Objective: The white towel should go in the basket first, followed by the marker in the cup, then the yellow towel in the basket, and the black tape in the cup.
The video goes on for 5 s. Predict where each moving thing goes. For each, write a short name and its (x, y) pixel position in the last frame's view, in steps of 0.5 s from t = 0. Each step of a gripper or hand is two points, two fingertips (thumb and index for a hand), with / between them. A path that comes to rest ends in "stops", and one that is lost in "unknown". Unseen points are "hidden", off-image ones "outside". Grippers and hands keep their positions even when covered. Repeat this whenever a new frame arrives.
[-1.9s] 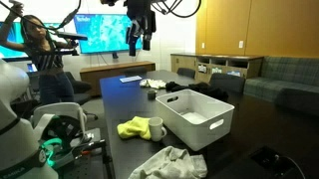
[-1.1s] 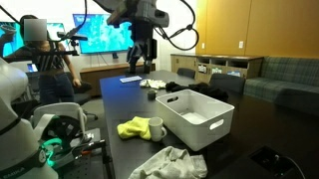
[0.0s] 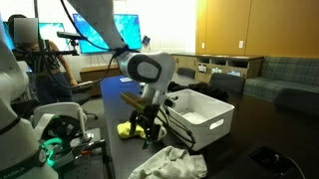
white towel: (168, 166) (168, 166) (168, 166) (168, 166) (170, 166) (175, 166) (182, 166) (188, 162) (187, 141) (205, 92) (220, 78)
hand on the left: outside outside outside outside outside outside outside outside (24, 16)/(29, 19) (43, 24)/(48, 26) (56, 35)/(60, 38)
gripper: (145, 148)/(132, 136) (140, 167)/(128, 152) outside/(126, 166) outside/(136, 177) outside/(142, 177) outside outside (180, 170)/(178, 168) (187, 119)/(184, 119) (207, 62)/(204, 64) (228, 47)/(225, 49)

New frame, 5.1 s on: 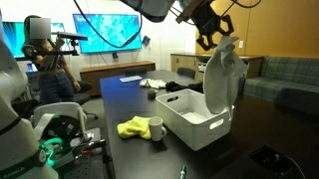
white towel: (224, 76) (216, 75) (205, 78) (204, 88) (200, 110) (198, 116) stops
hand on the left: (59, 38)/(64, 41) (57, 39)/(62, 41) (53, 37)/(57, 39) (53, 38)/(57, 40) (44, 41)/(49, 44) (33, 43)/(38, 44) (26, 45)/(30, 47) (23, 48)/(27, 49) outside outside outside
gripper: (229, 48)/(226, 50) (223, 53)/(220, 55) (209, 60)/(207, 62) (205, 57)/(204, 59) (209, 55)/(204, 61) (213, 72)/(201, 80) (206, 95)/(190, 100) (194, 110)/(175, 111) (185, 127)/(165, 124) (176, 142)/(158, 136) (174, 154)/(157, 145)

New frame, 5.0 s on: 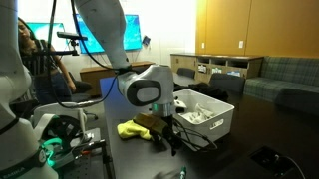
green marker: (183, 175) (183, 175) (183, 175) (183, 175) (183, 175) (183, 175) (185, 175) (188, 174) (190, 170) (191, 163) (189, 149)
gripper: (174, 154)/(157, 145) (179, 165)/(162, 155) (183, 173)/(165, 162) outside/(169, 168) outside/(174, 171) outside/(178, 173) outside/(180, 176) outside outside (195, 171)/(190, 169) (203, 136)/(197, 136)

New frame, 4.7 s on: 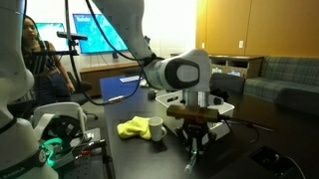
green marker: (192, 161) (187, 144) (183, 127) (178, 112) (174, 114) (167, 117) (163, 117) (162, 116) (160, 115) (156, 110) (153, 113)
hand on the right: (74, 88)/(73, 93) (70, 88)/(69, 93) (65, 88)/(64, 93) (61, 87)/(60, 92) stops
gripper: (198, 161)/(192, 159) (201, 127)/(196, 127) (190, 113)/(186, 113) (183, 114)/(179, 115) (178, 114)/(174, 115) (169, 112)/(166, 113) (163, 113)/(160, 114) (166, 115)/(163, 115) (163, 108)/(160, 109) (158, 103)/(155, 104) (155, 105)/(152, 105)

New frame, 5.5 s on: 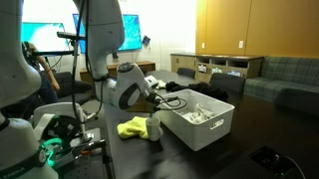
green marker: (151, 116) (151, 120) (151, 123) (151, 127) stops
hand on the left: outside outside outside outside (15, 35)/(19, 38) (20, 39)/(24, 42) (25, 43)/(29, 46) (28, 45)/(33, 48) (23, 47)/(27, 49) (21, 48)/(26, 50) outside
hand on the right: (59, 86)/(58, 91) (59, 86)/(58, 91) (59, 86)/(58, 91) (60, 87)/(58, 92) (60, 88)/(59, 93) (61, 87)/(59, 92) (60, 86)/(59, 91) (59, 85)/(59, 89) (55, 85)/(55, 89) (54, 84)/(54, 88) (52, 85)/(52, 89)
gripper: (154, 108)/(151, 108) (154, 110)/(151, 110) (157, 111)/(150, 111) (160, 113)/(145, 114) (157, 121)/(141, 123) (159, 111)/(141, 115) (166, 94)/(151, 103) (168, 87)/(157, 95) (162, 93)/(152, 99) (154, 95)/(144, 100) (147, 99)/(136, 103)

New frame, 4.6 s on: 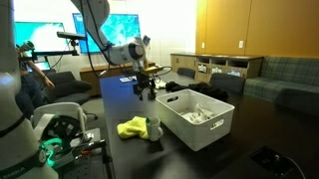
gripper: (152, 95)/(142, 100) (146, 100)/(135, 104) (142, 109)/(131, 112) (140, 114)/(128, 117) (140, 115)/(128, 118) (138, 117)/(127, 119) (140, 116)/(129, 118) (142, 120)/(130, 122) (141, 124)/(132, 125) (139, 125)/(136, 126) (141, 123)/(139, 123)

